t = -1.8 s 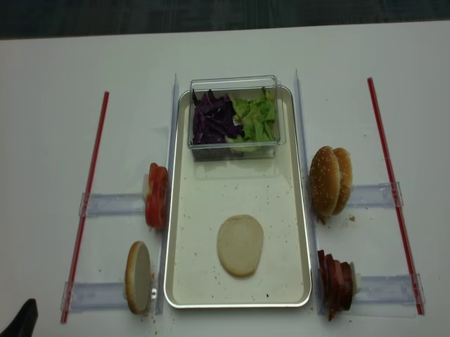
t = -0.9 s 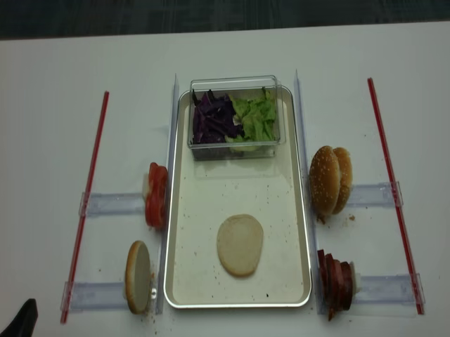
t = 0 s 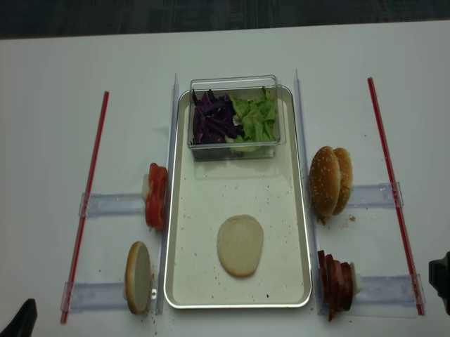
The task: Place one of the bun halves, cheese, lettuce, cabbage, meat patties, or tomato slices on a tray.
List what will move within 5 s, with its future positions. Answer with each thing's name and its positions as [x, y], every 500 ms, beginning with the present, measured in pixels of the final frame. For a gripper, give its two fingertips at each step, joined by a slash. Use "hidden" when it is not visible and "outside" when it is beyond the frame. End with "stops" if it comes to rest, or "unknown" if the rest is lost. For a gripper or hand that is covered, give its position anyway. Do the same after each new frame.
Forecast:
right gripper: [448, 314]/[449, 312] [431, 299]/[449, 298] [409, 233]/[449, 231] [386, 164]/[442, 163] [368, 116]/[419, 115] [358, 90]/[405, 88] [335, 93]/[381, 88] [282, 106]/[326, 96] [245, 118]/[287, 106] [234, 119]/[275, 108] [234, 128]/[271, 119]

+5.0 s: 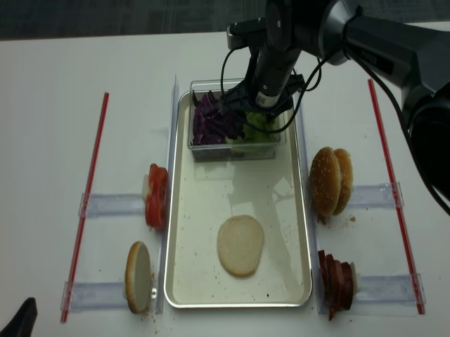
green lettuce leaf: [254, 116] [254, 119] [254, 121] [253, 119] [252, 115] [251, 110] [250, 106] [250, 103] [243, 118] [237, 130] [221, 147]
right gripper: [234, 129]/[271, 120] [243, 131]/[265, 125] [250, 131]/[260, 128] [252, 126]/[257, 125] [252, 119]/[256, 117] [252, 113]/[256, 112] [252, 108]/[257, 106] [254, 103]/[258, 102] [240, 121]/[244, 119] [231, 132]/[235, 130] [215, 151]/[219, 148]

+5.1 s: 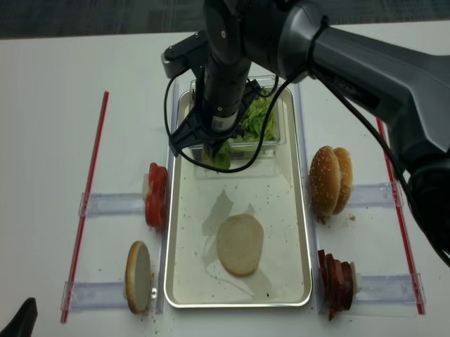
green lettuce leaf: [217, 152] [203, 180] [195, 201] [206, 205] [221, 222] [236, 239] [240, 238] [244, 237] [247, 237] [246, 240] [245, 242]
right gripper: [210, 157]/[214, 154] [196, 184]/[200, 181] [187, 205]/[191, 202] [197, 210]/[201, 206] [213, 225]/[217, 222] [229, 241]/[233, 237] [233, 240]/[238, 236] [237, 238]/[241, 235] [239, 237]/[244, 233] [237, 239]/[247, 230] [235, 241]/[250, 227]

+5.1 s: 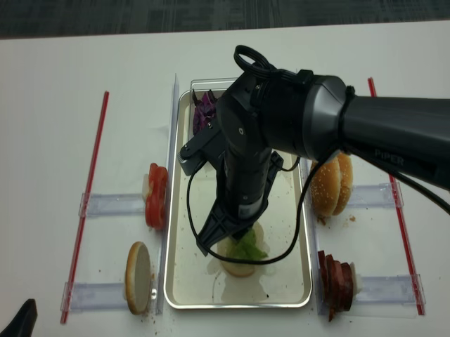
right gripper: [235, 242]/[250, 226] [229, 249]/[258, 217] [222, 256]/[266, 207] [221, 255]/[266, 206] [220, 254]/[265, 205] [209, 215]/[267, 154] [228, 164]/[284, 121] [323, 85]/[375, 76] [387, 61]/[442, 68] [392, 114]/[449, 118] outside

